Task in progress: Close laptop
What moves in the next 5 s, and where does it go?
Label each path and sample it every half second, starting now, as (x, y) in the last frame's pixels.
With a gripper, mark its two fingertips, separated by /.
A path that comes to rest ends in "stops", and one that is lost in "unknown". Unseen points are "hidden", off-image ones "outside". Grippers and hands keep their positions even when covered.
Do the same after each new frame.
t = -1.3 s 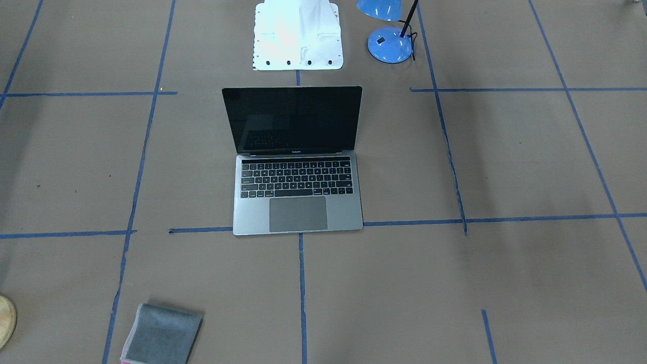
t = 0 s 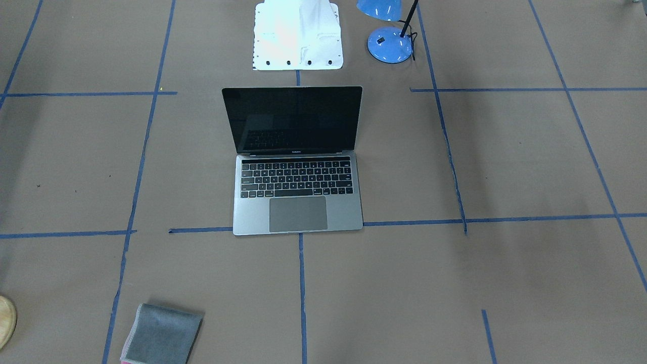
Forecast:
robot's left gripper: outside outside outside outside/(620, 72) (505, 43)/(467, 38) (395, 23)/(368, 19) (347, 20)/(347, 20) (327, 42)/(327, 42) (317, 71)/(316, 71) (315, 88)/(314, 88) (323, 101)/(323, 101)
robot's right gripper: outside outside outside outside (20, 111)/outside (123, 96)/(115, 98) (205, 90)/(205, 90) (245, 81)/(245, 81) (255, 85)/(255, 85) (255, 93)/(255, 93) (258, 107)/(258, 107)

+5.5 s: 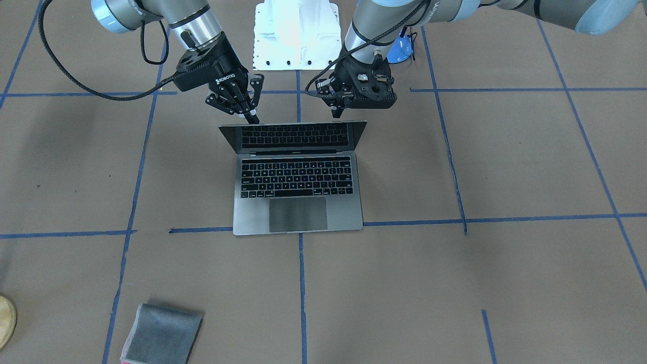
silver laptop: (296, 178) (296, 188) stops
robot's left gripper: (333, 118)/(333, 118) (334, 148)/(333, 148) (336, 182)/(335, 182) (341, 203)/(341, 203) (346, 218)/(345, 218) (347, 220)/(345, 220) (394, 214)/(373, 217) (516, 199)/(485, 206) outside/(623, 171) outside outside
robot's right gripper: (257, 126)/(257, 126) (259, 161)/(259, 161) (258, 176)/(258, 176) (260, 190)/(260, 190) (251, 191)/(251, 191) (241, 189)/(241, 189) (208, 177)/(188, 178) (128, 148)/(76, 151) (18, 147)/outside outside outside

